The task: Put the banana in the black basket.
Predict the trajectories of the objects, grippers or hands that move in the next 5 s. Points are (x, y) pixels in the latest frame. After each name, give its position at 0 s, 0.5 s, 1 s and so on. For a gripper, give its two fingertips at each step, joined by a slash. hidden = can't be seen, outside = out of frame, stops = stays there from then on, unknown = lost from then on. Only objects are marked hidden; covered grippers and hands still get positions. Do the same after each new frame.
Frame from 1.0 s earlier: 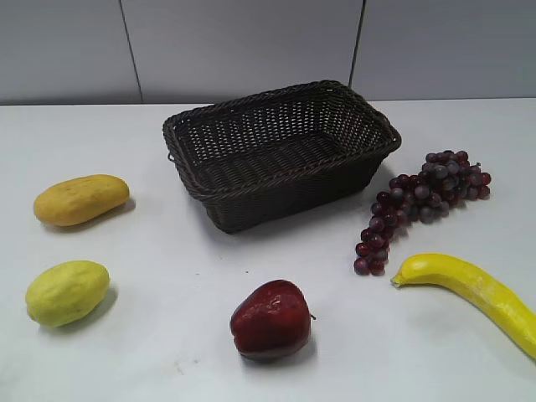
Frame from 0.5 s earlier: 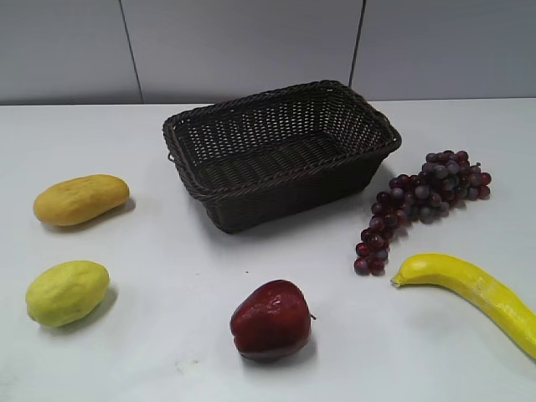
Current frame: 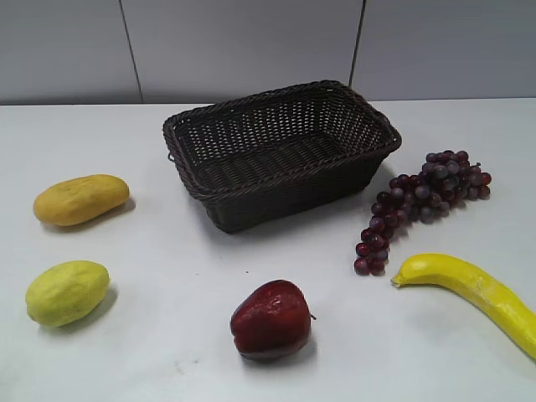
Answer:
yellow banana: (474, 297) (474, 297) (474, 297) (474, 297) (474, 297) (474, 297) (480, 297) (513, 298) (513, 242) (489, 130) (425, 83)
robot's right gripper: outside outside outside (501, 270)/(534, 235) (472, 305)/(500, 271) (462, 300)/(488, 264) (471, 300)/(485, 280) (513, 312)/(523, 291) outside (489, 136)/(495, 112) (413, 84)/(411, 58)

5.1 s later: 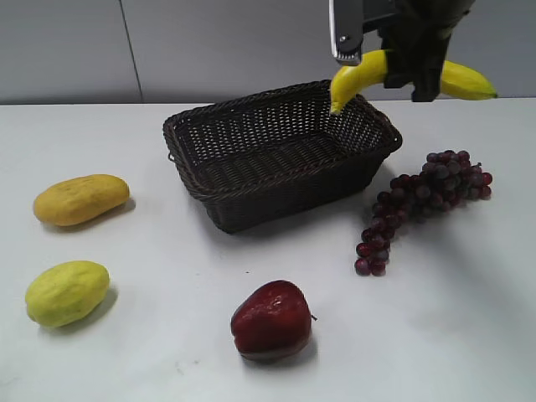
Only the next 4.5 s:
yellow banana: (413, 78) (325, 96) (283, 118) (279, 145) (280, 157) stops
robot's right gripper: (393, 84)/(391, 58) (309, 95)/(302, 72) (261, 119)/(251, 97) (272, 140)/(254, 94) (309, 66)/(332, 16) (491, 106)/outside outside outside outside outside

